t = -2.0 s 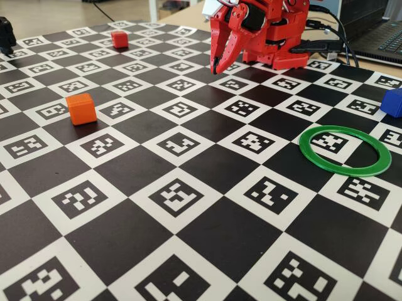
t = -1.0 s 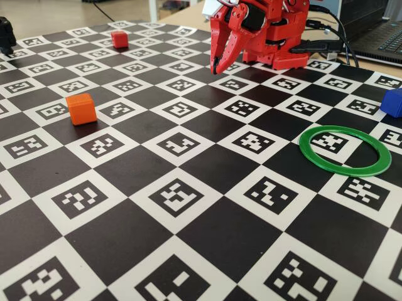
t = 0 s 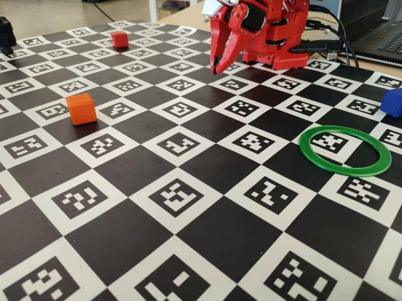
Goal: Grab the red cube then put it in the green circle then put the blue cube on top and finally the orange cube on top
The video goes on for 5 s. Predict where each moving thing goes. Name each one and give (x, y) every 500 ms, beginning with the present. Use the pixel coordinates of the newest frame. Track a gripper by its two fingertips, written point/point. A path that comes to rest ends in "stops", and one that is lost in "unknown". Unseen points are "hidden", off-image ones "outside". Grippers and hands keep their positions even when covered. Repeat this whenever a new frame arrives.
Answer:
red robot gripper: (217, 73)/(214, 73) (217, 74)/(214, 74) (217, 74)/(214, 74) (218, 74)/(215, 74) (225, 50)/(222, 50) outside outside outside (103, 4)/(136, 8) (101, 21)/(136, 25) (99, 29)/(133, 33)

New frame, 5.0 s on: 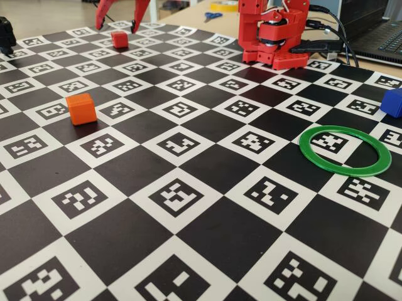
red cube: (119, 40) (119, 40) (119, 40) (124, 40) (127, 31) (128, 3) hidden (232, 5) (328, 35) (361, 76) (354, 103)
red robot gripper: (99, 29)/(133, 33) (96, 34)/(130, 39) (97, 36)/(131, 40) (113, 43)/(133, 41) (117, 34)/(136, 33) (117, 6)/(139, 6) outside outside (322, 45)/(331, 39) (354, 89)/(363, 79) (347, 117)/(357, 106)

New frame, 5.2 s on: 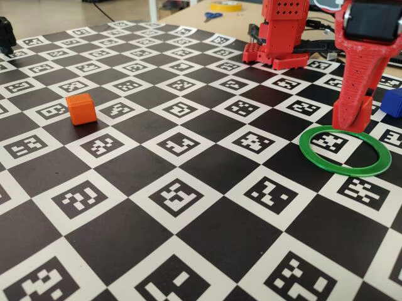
red cube: (352, 114) (356, 124) (347, 132) (348, 134) (349, 135) stops
red robot gripper: (344, 128)/(355, 117) (349, 138)/(359, 127) (337, 147)/(352, 135) (340, 149)/(353, 136) (342, 151)/(353, 138) (344, 152)/(354, 139) (343, 145)/(355, 127) (342, 137)/(356, 114) (330, 74)/(344, 67) (332, 38)/(349, 39) (353, 40)/(377, 40)

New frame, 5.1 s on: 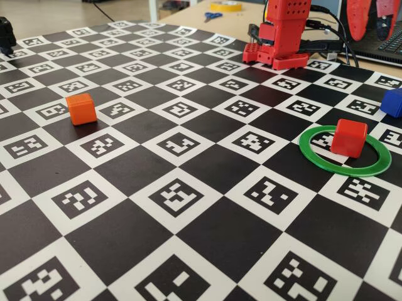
blue cube: (394, 103) (394, 103) (394, 103) (394, 103) (394, 103) (394, 103) (393, 103) (390, 105) (387, 107) (374, 91) (374, 75)
red robot gripper: (357, 41)/(383, 41) (377, 57)/(391, 53) (398, 73)/(400, 65) (400, 88)/(401, 78) (392, 103)/(401, 90) (384, 113)/(401, 98) (387, 113)/(400, 100) (385, 113)/(397, 102) (383, 114)/(394, 103) (370, 99)/(381, 88) (372, 83)/(381, 72)

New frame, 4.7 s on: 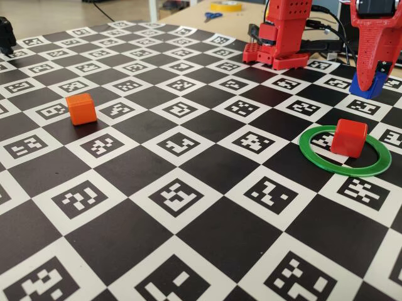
blue cube: (367, 83) (378, 69) (388, 55) (393, 48) (377, 70) (369, 94) (357, 105) (355, 110) stops
red robot gripper: (364, 91)/(376, 80) (377, 77)/(385, 67) (391, 64)/(394, 53) (399, 58)/(399, 47) (384, 80)/(386, 69) (375, 106)/(376, 93) (360, 117)/(366, 103) (357, 123)/(363, 109) (352, 130)/(363, 112) (348, 134)/(362, 113) (338, 97)/(355, 82)

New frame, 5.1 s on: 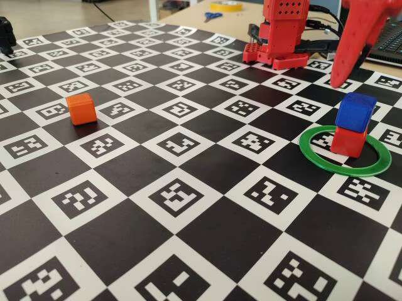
red robot gripper: (335, 88)/(353, 74) (229, 51)/(275, 41) (117, 33)/(179, 32) (68, 46)/(132, 47) (45, 66)/(111, 68) (40, 89)/(104, 88) (41, 104)/(102, 102) (40, 111)/(98, 109) (56, 119)/(99, 114) (66, 119)/(100, 114) (72, 118)/(105, 112)

